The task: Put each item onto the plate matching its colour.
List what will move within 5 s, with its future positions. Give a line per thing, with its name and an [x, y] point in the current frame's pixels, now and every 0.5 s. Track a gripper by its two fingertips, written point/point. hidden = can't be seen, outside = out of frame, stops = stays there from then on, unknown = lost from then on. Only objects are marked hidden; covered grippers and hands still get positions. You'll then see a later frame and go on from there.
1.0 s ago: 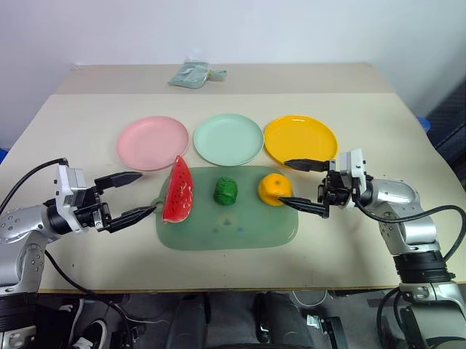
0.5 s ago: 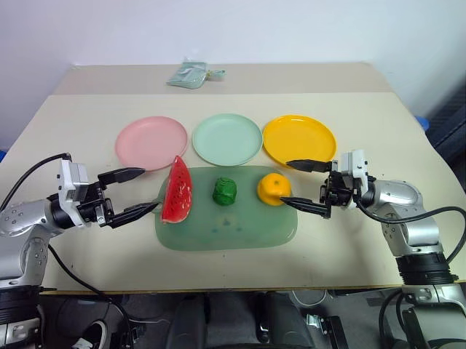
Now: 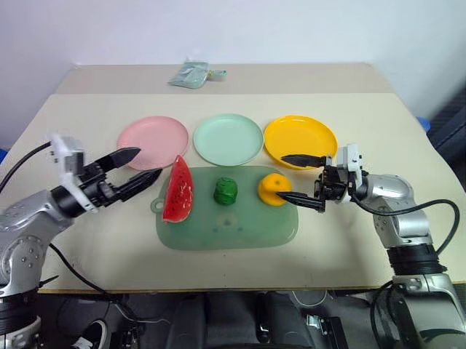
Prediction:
red watermelon slice: [178, 191] [178, 191] [178, 191] [177, 189] [170, 176] [157, 148] [148, 127] [144, 131] [152, 132] stops
left gripper: [141, 149]/[162, 169] [158, 157]/[189, 167] [163, 170]/[191, 175] [167, 180]/[186, 183] [163, 168]/[175, 168] [151, 142]/[162, 141] [141, 123]/[153, 122] [138, 126]/[162, 126] [144, 124]/[171, 128] [162, 124]/[184, 140] [191, 144]/[203, 171]
right gripper: [280, 158]/[275, 193] [280, 156]/[274, 191] [279, 157]/[273, 192] [280, 160]/[274, 194] [281, 157]/[273, 191] [279, 149]/[270, 183] [278, 143]/[267, 176] [279, 144]/[268, 177] [279, 143]/[268, 176] [278, 141]/[267, 174] [277, 139]/[266, 173]

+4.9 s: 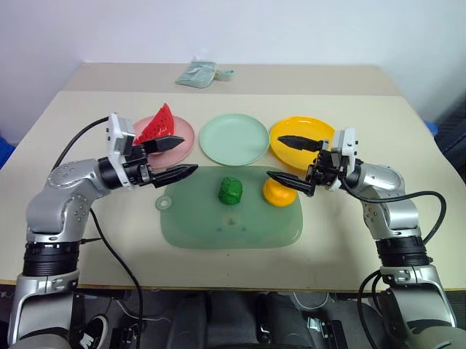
green cabbage: [226, 190] [229, 191] [229, 178] [224, 125] [227, 135] [226, 141] [222, 142] stops
orange fruit: [276, 190] [276, 190] [276, 190] [276, 190] [276, 190] [276, 190] [276, 189] [275, 188] [289, 155] [298, 138] [299, 141]
left gripper: [185, 139]/[198, 166] [215, 164]/[224, 190] [230, 167]/[240, 187] [220, 115]/[237, 129] [220, 122]/[237, 142] [213, 142]/[225, 172] [201, 177]/[209, 211] [200, 177]/[208, 211] [203, 160]/[216, 189] [203, 149]/[220, 176] [202, 150]/[218, 177]
right gripper: [277, 138]/[266, 172] [279, 141]/[268, 175] [281, 142]/[269, 175] [281, 139]/[269, 172] [280, 143]/[268, 175] [278, 151]/[266, 182] [276, 163]/[266, 191] [275, 170]/[266, 194] [291, 143]/[277, 160] [307, 108]/[284, 124] [304, 95]/[279, 117]

